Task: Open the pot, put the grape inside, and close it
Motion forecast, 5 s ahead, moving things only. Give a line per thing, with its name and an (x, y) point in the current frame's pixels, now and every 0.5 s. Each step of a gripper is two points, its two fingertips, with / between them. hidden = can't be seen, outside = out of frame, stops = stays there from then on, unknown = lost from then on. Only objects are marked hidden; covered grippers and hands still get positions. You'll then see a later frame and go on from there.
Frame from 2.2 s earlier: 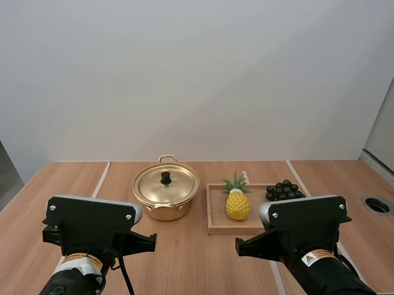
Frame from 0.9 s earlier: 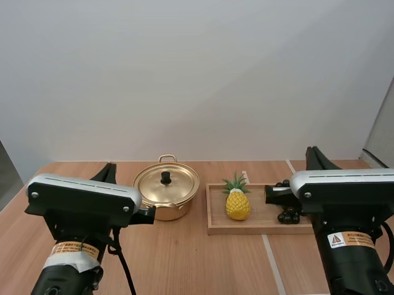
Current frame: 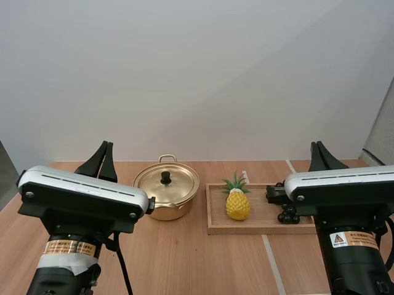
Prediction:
robot's left gripper: (108, 146)/(108, 146) (93, 129)/(93, 129) outside outside (117, 40)/(117, 40) (135, 97)/(135, 97) (140, 114)/(156, 115) (140, 112)/(169, 112) (140, 112)/(170, 113) (146, 132)/(173, 136) (154, 143)/(178, 149)
robot's right gripper: (317, 147)/(317, 147) (305, 126)/(305, 126) outside (343, 2)/(343, 2) (311, 103)/(311, 103) (310, 107)/(310, 107) (315, 128)/(315, 128) (314, 168)/(317, 168) (304, 164)/(341, 160) stops

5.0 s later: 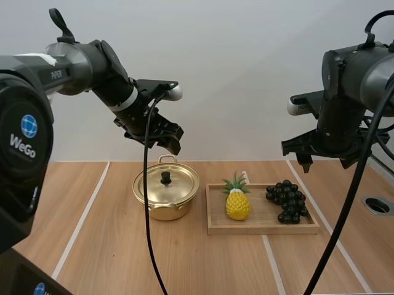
gold pot lid with black knob: (166, 183) (166, 183) (166, 183) (166, 183) (165, 174) (164, 164) (154, 114) (131, 2) hidden hidden hidden
robot's left gripper: (154, 143)/(178, 149) (156, 146)/(180, 155) (156, 157)/(179, 166) (156, 166)/(179, 174) (155, 170)/(175, 178) (163, 172)/(172, 174) (160, 114)/(169, 117) outside outside outside outside
robot's right gripper: (305, 165)/(342, 161) (305, 165)/(342, 161) (304, 165)/(342, 161) (303, 165)/(341, 161) (303, 165)/(341, 161) (303, 165)/(341, 161) (300, 165)/(337, 162) (295, 161)/(331, 159) (292, 150)/(328, 148) (275, 164)/(306, 164) (270, 177)/(298, 177)

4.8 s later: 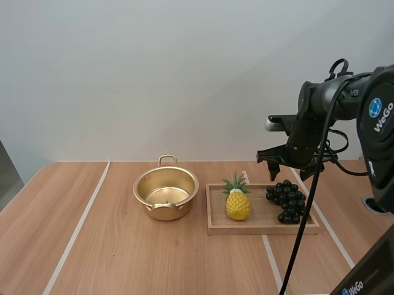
bunch of black grapes: (288, 200) (288, 200) (286, 200) (288, 202) (296, 157) (303, 111) (274, 83) (202, 93) (178, 129) (169, 164) (163, 174)
robot's right gripper: (271, 174)/(301, 175) (271, 183)/(298, 183) (271, 199)/(298, 200) (277, 201)/(297, 201) (283, 180)/(300, 179) (293, 121)/(312, 120) (250, 62)/(268, 62) (180, 86)/(195, 84) (173, 135)/(183, 125) (164, 170)/(171, 157) (157, 175)/(163, 162)

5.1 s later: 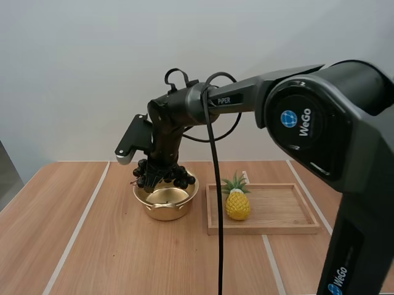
bunch of black grapes: (162, 175) (166, 185) (168, 188) (168, 187) (168, 183) (169, 188) (169, 190) (169, 192) stops
robot's right gripper: (156, 178)/(162, 166) (167, 188)/(171, 175) (166, 197)/(172, 186) (162, 195)/(169, 185) (161, 183)/(168, 173) (168, 192)/(176, 183) (166, 199)/(174, 191) (165, 199)/(174, 191) (165, 199)/(174, 191) (162, 203)/(179, 187) (157, 173)/(175, 157)

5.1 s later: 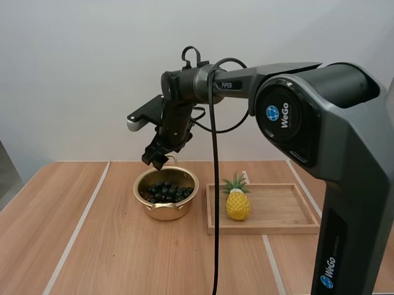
gold pot lid with black knob: hidden hidden hidden hidden hidden (113, 34) (144, 95) (156, 127) (164, 151) (165, 165) (164, 178)
robot's left gripper: outside outside outside outside outside (114, 11)/(129, 17) (142, 83)/(154, 86) (154, 119)/(165, 122) (164, 140)/(173, 143) (165, 154)/(174, 157) (164, 165)/(172, 168)
robot's right gripper: (156, 164)/(174, 148) (181, 97)/(206, 82) (254, 46)/(289, 35) (284, 13)/(329, 4) outside outside outside outside outside outside outside

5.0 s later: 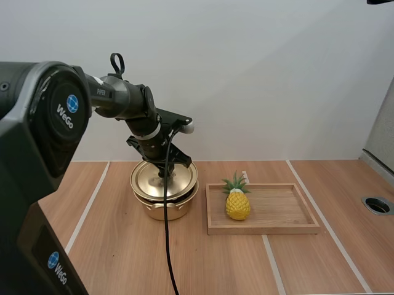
robot's left gripper: (164, 165)/(172, 168) (163, 167)/(172, 170) (164, 171)/(172, 175) (165, 173)/(172, 177) (165, 174)/(173, 177) (156, 166)/(178, 175) (149, 118)/(174, 128) outside outside outside outside

